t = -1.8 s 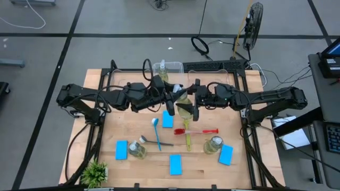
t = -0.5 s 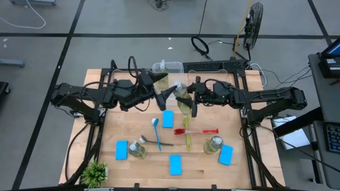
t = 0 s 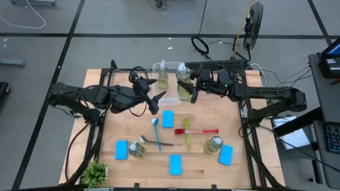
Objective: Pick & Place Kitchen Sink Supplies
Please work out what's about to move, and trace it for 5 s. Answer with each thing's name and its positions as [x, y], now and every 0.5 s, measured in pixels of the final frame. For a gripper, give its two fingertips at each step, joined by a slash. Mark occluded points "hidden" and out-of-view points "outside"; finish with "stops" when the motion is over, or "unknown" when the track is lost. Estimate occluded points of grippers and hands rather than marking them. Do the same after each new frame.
clear soap pump bottle: [184, 83] [178, 75] [176, 72] [174, 68] [173, 66] [174, 66] [176, 65] [176, 65] [176, 68] [176, 71] [176, 73]
robot's left gripper: [158, 79]/[166, 91] [140, 78]/[150, 88] [128, 75]/[137, 83] [126, 79]/[133, 86] [126, 79]/[134, 87] [126, 78]/[133, 85] stops
robot's right gripper: [178, 80]/[180, 73] [172, 72]/[174, 65] [170, 63]/[173, 58] [168, 61]/[171, 56] [167, 63]/[170, 59] [168, 61]/[172, 57] [170, 60]/[175, 56] [170, 60]/[174, 56] [169, 63]/[175, 58] [169, 66]/[175, 60] [170, 69]/[176, 63]

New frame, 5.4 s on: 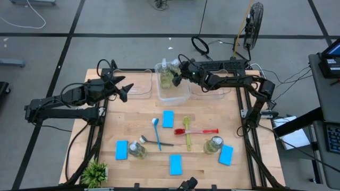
robot's right gripper: [170, 71]/[176, 64] [170, 71]/[177, 64] [170, 70]/[177, 63] [169, 69]/[176, 61] [171, 65]/[178, 56] [177, 67]/[183, 56] [203, 92]/[206, 80] [231, 111]/[228, 101] [232, 133]/[226, 125] [232, 138]/[225, 130] [226, 137]/[218, 127]

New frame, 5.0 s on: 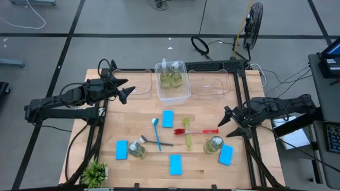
robot's right gripper: [226, 137]/[218, 127] [225, 141]/[216, 132] [221, 144]/[212, 134] [220, 145]/[211, 135] [218, 145]/[209, 136] stops

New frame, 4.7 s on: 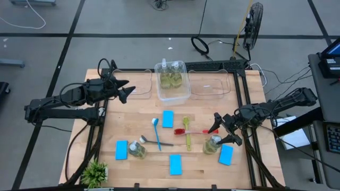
clear soap pump bottle: [212, 145] [213, 144] [212, 144] [211, 143] [211, 143] [206, 138] [200, 129] [191, 123] [187, 119] [186, 117] [186, 117]
robot's left gripper: [130, 81]/[136, 87] [130, 81]/[136, 87] [130, 81]/[136, 87] [130, 81]/[136, 87] [130, 81]/[136, 86] [130, 81]/[136, 86] [132, 76]/[137, 81] [150, 85]/[152, 93] [162, 96]/[163, 106] [178, 105]/[180, 118] [185, 107]/[187, 122]
robot's right gripper: [216, 144]/[208, 134] [216, 144]/[208, 134] [214, 143]/[209, 136] [212, 141]/[209, 137] [212, 139]/[209, 136] [209, 131]/[207, 127] [205, 120]/[204, 116] [194, 116]/[193, 111] [189, 112]/[189, 108] [188, 109]/[188, 105] [188, 109]/[188, 105]

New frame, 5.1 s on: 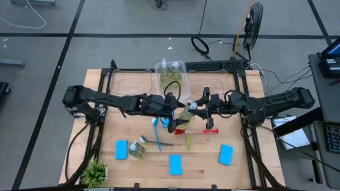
clear soap pump bottle: [186, 117] [186, 117] [185, 117] [184, 117] [184, 117] [185, 116] [185, 116] [181, 107] [176, 91] [171, 72] [176, 72]
robot's left gripper: [187, 107]/[189, 121] [190, 106]/[192, 120] [190, 107]/[192, 118] [190, 107]/[192, 118] [191, 108]/[192, 118] [191, 107]/[192, 120] [193, 111]/[194, 117] [192, 105]/[193, 113] [179, 84]/[183, 91] [170, 61]/[176, 66] [181, 64]/[186, 69]
robot's right gripper: [188, 109]/[188, 105] [188, 109]/[188, 105] [185, 109]/[185, 105] [185, 109]/[185, 104] [185, 109]/[185, 104] [186, 108]/[185, 104] [186, 108]/[185, 104] [187, 109]/[186, 101] [195, 108]/[194, 99] stops

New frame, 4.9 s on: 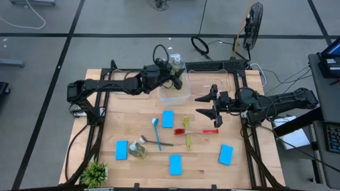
clear soap pump bottle: [175, 71] [178, 75] [180, 79] [180, 81] [180, 82] [179, 84] stops
robot's left gripper: [179, 62]/[185, 68] [185, 67]/[189, 72] [186, 71]/[190, 76] [185, 73]/[189, 79] [184, 74]/[189, 80] [182, 76]/[187, 82] [182, 76]/[187, 82] [181, 72]/[188, 81] [180, 64]/[187, 73] [166, 65]/[174, 78] [148, 82]/[157, 93]

